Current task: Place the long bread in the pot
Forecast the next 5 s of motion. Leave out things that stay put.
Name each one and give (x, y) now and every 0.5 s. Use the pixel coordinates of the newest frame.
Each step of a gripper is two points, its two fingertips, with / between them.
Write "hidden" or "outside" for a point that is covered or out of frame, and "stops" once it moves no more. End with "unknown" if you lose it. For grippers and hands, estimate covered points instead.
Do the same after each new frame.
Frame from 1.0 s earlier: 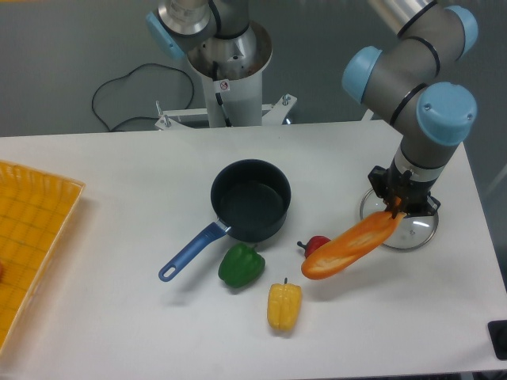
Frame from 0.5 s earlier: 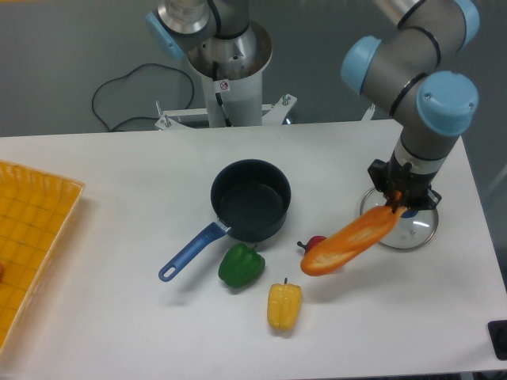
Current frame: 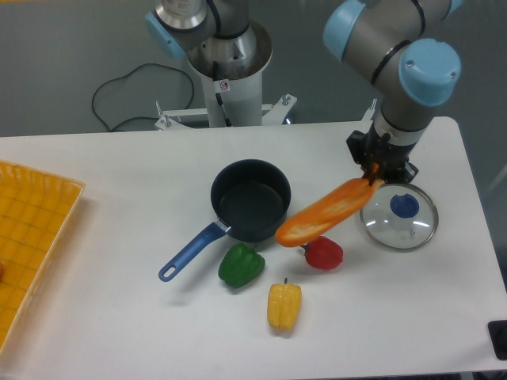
long orange bread loaf: (334, 209) (314, 191) (303, 184) (291, 177) (285, 175) (284, 183) (284, 189) (284, 191) (284, 191) (283, 190) (281, 188)
gripper: (371, 179)/(364, 174) (353, 166)/(347, 161) (331, 150)/(324, 145) (322, 148)/(314, 142) (321, 153)/(313, 147) (316, 164)/(308, 158) (314, 169)/(307, 163) (315, 178)/(304, 168) (316, 177)/(303, 167) (315, 177)/(301, 166) (309, 175)/(293, 161)

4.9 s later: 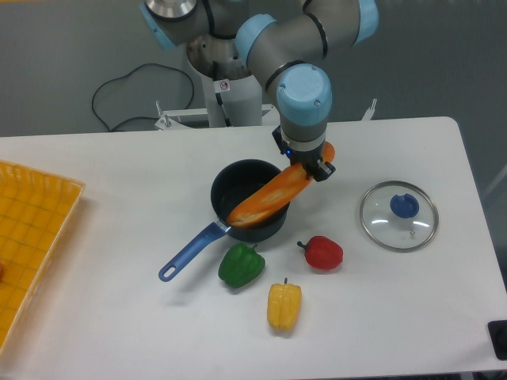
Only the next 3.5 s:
gripper: (311, 176)/(296, 163) (304, 175)/(288, 160) (304, 175)/(286, 159) (305, 179)/(279, 154) (309, 180)/(280, 153) (330, 177)/(297, 152) (363, 184)/(325, 161) (395, 187)/(361, 158)

